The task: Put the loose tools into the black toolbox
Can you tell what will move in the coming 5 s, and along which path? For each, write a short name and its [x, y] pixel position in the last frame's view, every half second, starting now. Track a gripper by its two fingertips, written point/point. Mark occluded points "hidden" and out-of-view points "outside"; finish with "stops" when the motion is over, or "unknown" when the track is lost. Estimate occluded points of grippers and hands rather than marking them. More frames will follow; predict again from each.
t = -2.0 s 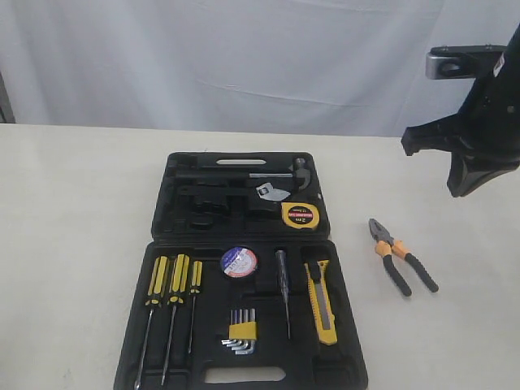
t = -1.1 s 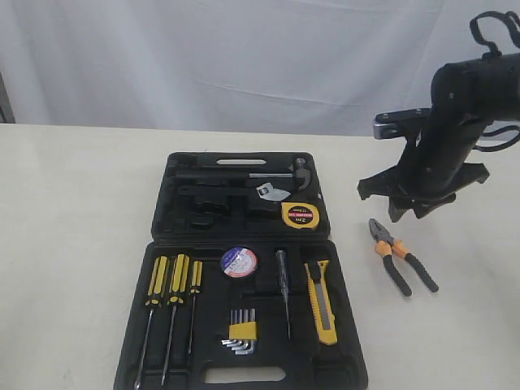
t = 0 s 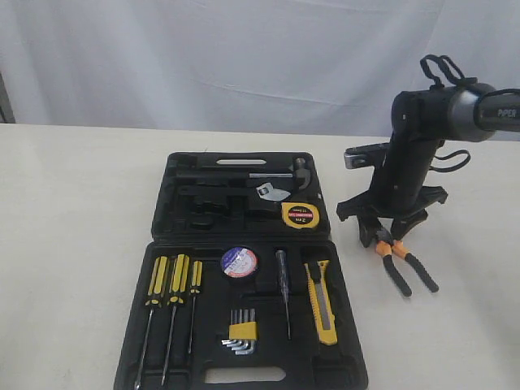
orange and black pliers: [400, 257] [396, 259] [388, 256] [384, 244] [383, 239] [383, 239] [386, 237] [391, 236] [363, 192] [240, 171] [208, 201]
robot's right gripper: [363, 241]/[394, 235] [368, 242]/[388, 239] [368, 240]/[389, 241] [390, 228]/[408, 240] [394, 223]/[411, 236] [394, 223]/[411, 236] [403, 227]/[414, 242] [408, 229]/[419, 244] [403, 180]/[411, 198] [271, 162]/[274, 183] [235, 190]/[238, 211]

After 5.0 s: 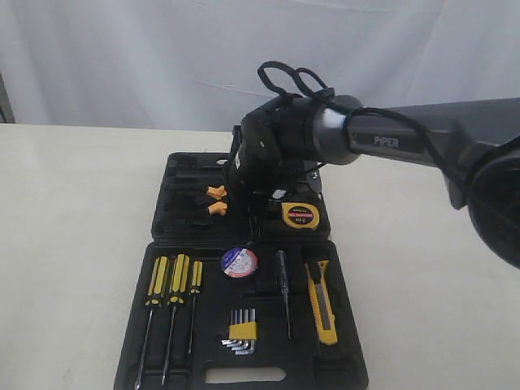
orange and black pliers: [208, 201] [205, 207] [205, 211] [206, 214] [207, 217] [207, 218] [207, 218] [207, 218] [207, 218] [208, 218] [216, 219]
robot's right gripper: [235, 190]/[238, 211] [230, 197]/[232, 217] [231, 205]/[232, 225] [229, 192]/[233, 232] [222, 177]/[223, 179] [251, 187]/[251, 187] [266, 207]/[266, 207] [259, 195]/[259, 195] [231, 212]/[231, 212] [203, 209]/[203, 209] [219, 213]/[220, 213]

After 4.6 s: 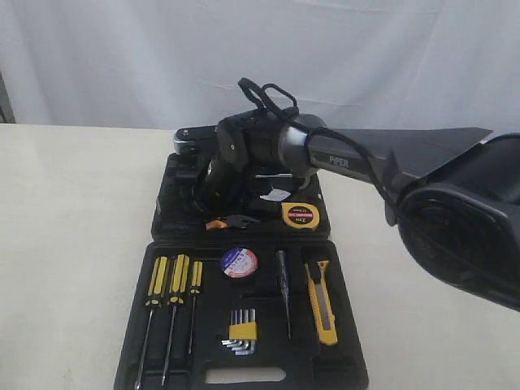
orange and black pliers: [208, 219] [218, 219] [226, 219] stops
robot's right gripper: [204, 216]/[204, 216] [218, 208]/[218, 208] [231, 174]/[231, 174] [309, 147]/[309, 147] [463, 288]/[463, 288] [413, 324]/[413, 324] [274, 339]/[274, 338] outside/[242, 357] outside/[241, 368] outside/[247, 351] outside/[239, 349]

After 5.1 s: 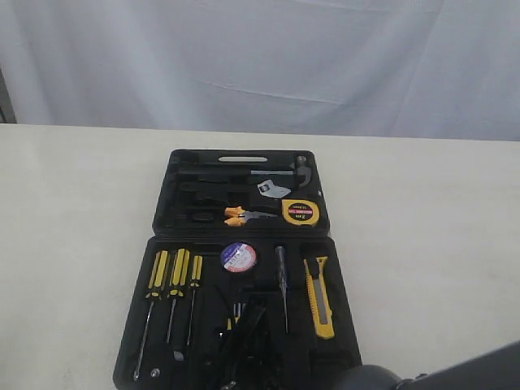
orange and black pliers: [226, 215] [228, 224] [233, 237] [245, 258] hidden hidden hidden hidden hidden hidden hidden
black toolbox: [240, 275] [243, 279] [248, 284] [257, 284] [259, 252] [257, 275] [257, 287] [258, 283] [260, 279] stops
robot's right gripper: outside/[239, 349] outside/[231, 369] [240, 382]/[243, 355] [256, 336]/[259, 313] [244, 196]/[247, 179] [258, 185]/[260, 172] [276, 201]/[280, 180] [276, 183]/[284, 154] [295, 179]/[312, 132] [447, 105]/[448, 105] outside

